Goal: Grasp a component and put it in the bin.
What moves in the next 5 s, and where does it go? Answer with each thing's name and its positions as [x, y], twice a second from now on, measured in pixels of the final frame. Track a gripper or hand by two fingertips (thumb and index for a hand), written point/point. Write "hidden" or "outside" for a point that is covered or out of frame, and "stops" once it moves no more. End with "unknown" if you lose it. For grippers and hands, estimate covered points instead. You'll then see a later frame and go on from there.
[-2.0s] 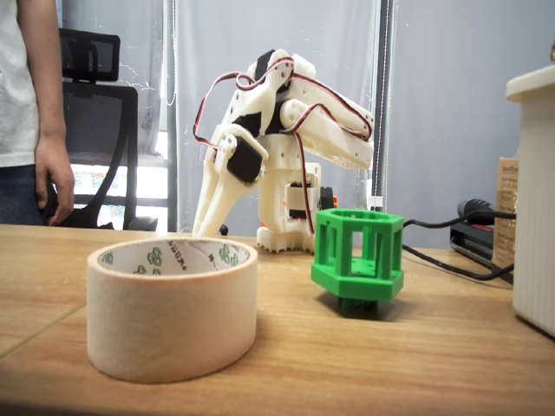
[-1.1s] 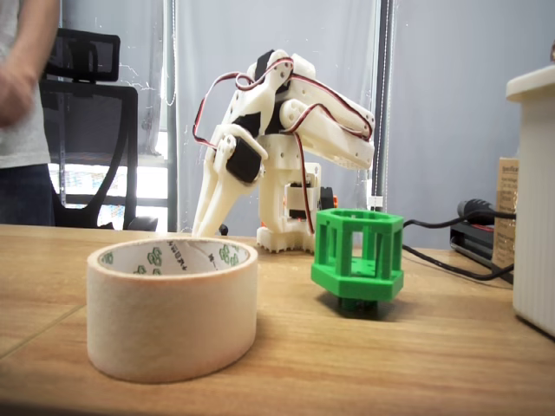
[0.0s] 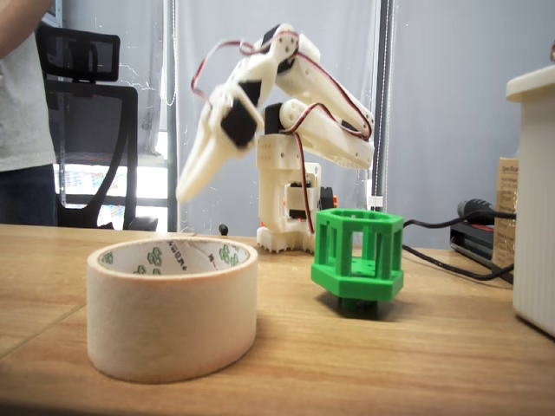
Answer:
white robot gripper: [178, 198]/[182, 201] [186, 105]/[191, 108] [215, 96]/[223, 96] [257, 117]/[283, 105] [295, 169]/[332, 169] [301, 188]/[335, 195] [307, 187]/[341, 194] [306, 199]/[341, 207] [306, 231]/[340, 243] [309, 259]/[336, 268] [313, 269]/[332, 273]

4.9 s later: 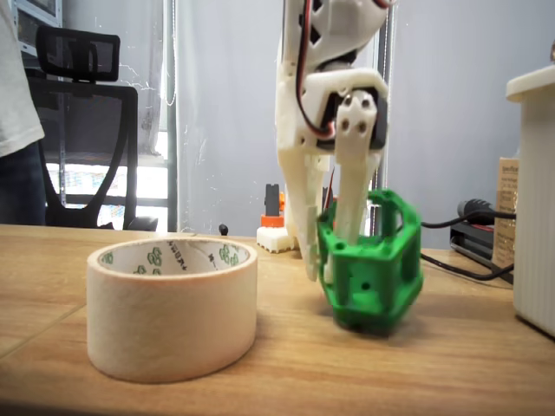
green hexagonal plastic component: [370, 262] [331, 251] [336, 152] [220, 137] [167, 168] [164, 186] [163, 207] [167, 225] [169, 230] stops
white robot gripper: [312, 280]/[332, 283] [319, 201]/[330, 208] [325, 97]/[335, 102] [216, 90]/[221, 95] [167, 123]/[172, 124] [165, 141]/[170, 141] [167, 168]/[172, 166] [171, 182]/[180, 177] [169, 158]/[183, 151] [193, 39]/[202, 36] outside

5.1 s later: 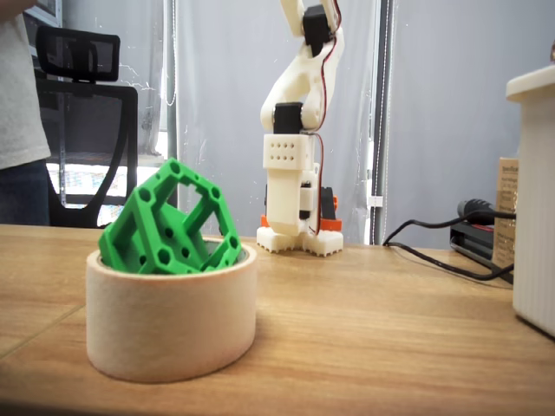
white robot gripper: outside outside [183, 191]/[188, 194] [196, 210]/[202, 213] [208, 228]/[216, 233] [219, 244]/[227, 248] stops
human hand: outside outside outside outside outside outside outside outside outside [0, 162]/[12, 208] [0, 198]/[9, 226]

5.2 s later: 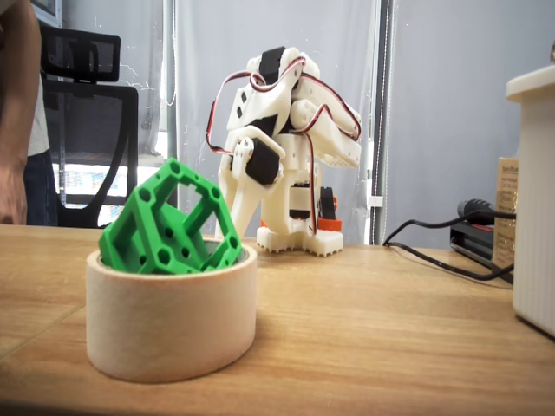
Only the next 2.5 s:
human hand: [0, 222]/[7, 237] [0, 235]/[7, 250] [0, 243]/[3, 257] [0, 243]/[3, 257] outside outside

